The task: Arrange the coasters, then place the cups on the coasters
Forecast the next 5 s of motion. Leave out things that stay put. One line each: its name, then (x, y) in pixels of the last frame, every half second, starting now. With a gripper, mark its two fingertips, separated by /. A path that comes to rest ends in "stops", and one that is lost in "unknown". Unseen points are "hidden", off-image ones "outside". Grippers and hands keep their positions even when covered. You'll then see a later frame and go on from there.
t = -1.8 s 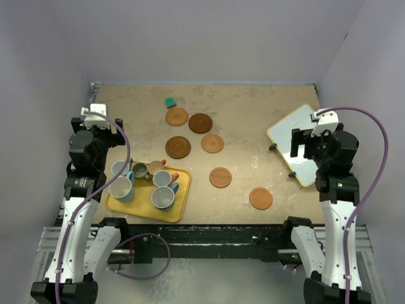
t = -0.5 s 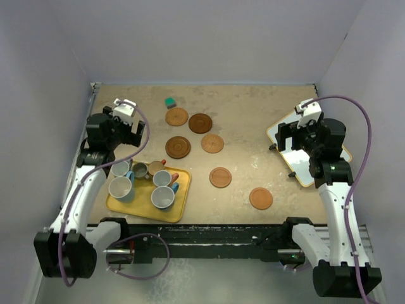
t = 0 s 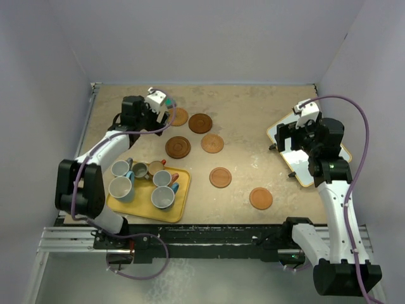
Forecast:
dark brown wooden coaster: (178, 147) (178, 147) (178, 147) (178, 147) (178, 147) (175, 146) (173, 145) (172, 143) (167, 134) (163, 125) (165, 124)
robot's left gripper: (148, 113)/(165, 124) (162, 111)/(177, 118) (171, 114)/(184, 121) (167, 128)/(180, 137) (163, 133)/(175, 143) (153, 132)/(164, 140) (158, 134)/(170, 142) (157, 133)/(167, 140) (151, 120)/(161, 125) (153, 116)/(164, 121) (166, 107)/(177, 114)

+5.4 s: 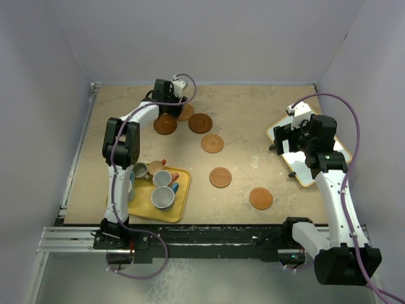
dark brown wooden coaster: (200, 123) (204, 126) (210, 130) (213, 131) (213, 131) (209, 137) (195, 145) (178, 147) (168, 148) (163, 148) (163, 148)
woven tan coaster: (183, 112) (186, 115) (190, 121) (190, 124) (190, 124) (190, 124) hidden (190, 124) stops
woven tan coaster: (213, 143) (213, 145) (216, 150) (216, 151) (216, 151) (217, 155) (218, 160) stops
robot's left gripper: (169, 106)/(181, 112) (177, 109)/(187, 117) (184, 114)/(194, 123) (197, 118)/(206, 128) (203, 122)/(212, 132) (200, 126)/(209, 137) (187, 135)/(196, 146) (159, 138)/(170, 147) (151, 137)/(162, 146) (150, 138)/(162, 147) (155, 119)/(168, 128)
robot's right gripper: (275, 141)/(298, 132) (276, 140)/(299, 132) (276, 140)/(299, 132) (276, 140)/(299, 132) (276, 141)/(298, 132) (276, 141)/(299, 132) (276, 140)/(299, 132) (276, 140)/(299, 132) (276, 140)/(299, 132) (275, 141)/(297, 132) (261, 139)/(281, 127)

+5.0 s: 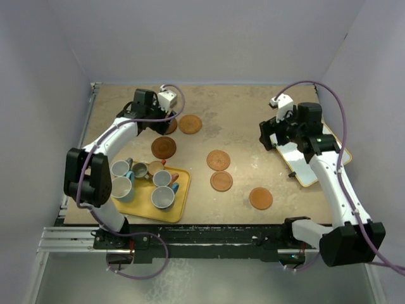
woven tan coaster: (218, 160) (218, 160) (218, 160) (216, 158) (206, 153) (195, 148) (190, 146) stops
light brown wooden coaster: (221, 181) (221, 181) (221, 181) (221, 181) (221, 181) (221, 181) (221, 181) (221, 181) (221, 181) (221, 178) (218, 169)
robot's left gripper: (155, 119)/(168, 128) (142, 110)/(159, 119) (127, 106)/(147, 113) (124, 108)/(146, 115) (120, 108)/(142, 115) (117, 108)/(140, 114) (117, 109)/(140, 116) (117, 109)/(140, 115) (122, 109)/(144, 116) (124, 112)/(146, 120) (125, 112)/(146, 120)
robot's right gripper: (261, 139)/(280, 127) (232, 155)/(245, 139) (219, 161)/(229, 143) (217, 161)/(226, 144) (205, 154)/(213, 137) (193, 149)/(202, 132) (189, 146)/(198, 130) (190, 141)/(199, 123) (220, 179)/(226, 160) (221, 178)/(227, 160) (217, 160)/(225, 143)

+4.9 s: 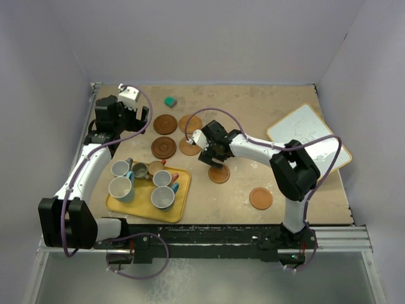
light brown wooden coaster: (219, 174) (215, 146) (213, 132) (213, 127) stops
light brown wooden coaster: (261, 198) (261, 198) (261, 198) (261, 198) (261, 198) (261, 198) (261, 198) (261, 198) (257, 193) (243, 178) (227, 159)
robot's right gripper: (218, 164)/(225, 147) (218, 137)/(228, 122) (215, 124)/(226, 109) (214, 119)/(225, 105) (218, 121)/(229, 106) (234, 135)/(246, 117) (254, 179)/(263, 160) (258, 192)/(265, 173) (256, 190)/(262, 171) (243, 171)/(251, 154) (225, 148)/(235, 133)

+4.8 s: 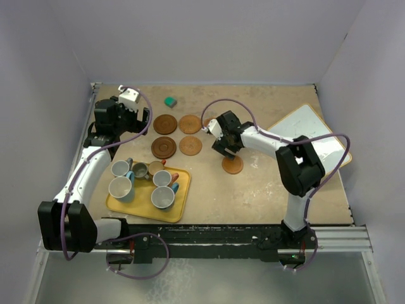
light brown wooden coaster: (232, 164) (220, 151) (215, 145) stops
robot's left gripper: (128, 112)/(149, 120) (128, 112)/(149, 120) (128, 112)/(149, 120) (128, 112)/(149, 120) (127, 114)/(148, 122) (127, 128)/(146, 140) (122, 149)/(132, 169) (125, 162)/(123, 182) (134, 172)/(126, 187) (135, 183)/(130, 190) (133, 187)/(131, 190)
robot's right gripper: (231, 155)/(240, 139) (218, 142)/(229, 128) (214, 137)/(225, 124) (214, 139)/(225, 125) (220, 126)/(233, 110) (235, 150)/(248, 133) (234, 158)/(246, 140) (234, 159)/(246, 141) stops

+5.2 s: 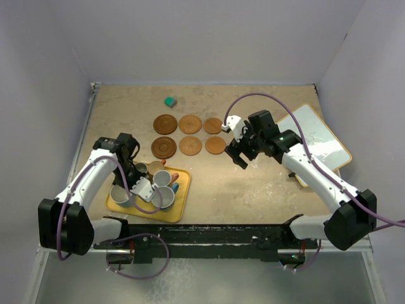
large light blue mug: (123, 194) (125, 199) (125, 200) (126, 200) (128, 198) (130, 182) (138, 147) (149, 128) (156, 120) (159, 117) (161, 117)
robot's left gripper: (134, 188)/(131, 191) (134, 191)/(132, 195) (133, 192)/(132, 194) (132, 193)/(131, 195) (131, 194)/(130, 195) (133, 172)/(133, 173) (134, 138)/(135, 140) (144, 120)/(145, 121) (151, 114)/(152, 115) (153, 110)/(155, 111) (154, 112)/(155, 112)
robot's right gripper: (234, 161)/(245, 144) (234, 161)/(245, 144) (234, 162)/(245, 145) (234, 162)/(245, 145) (234, 162)/(245, 144) (235, 162)/(246, 145) (237, 160)/(249, 144) (244, 155)/(257, 139) (259, 140)/(279, 127) (267, 135)/(289, 124) (267, 134)/(290, 124)

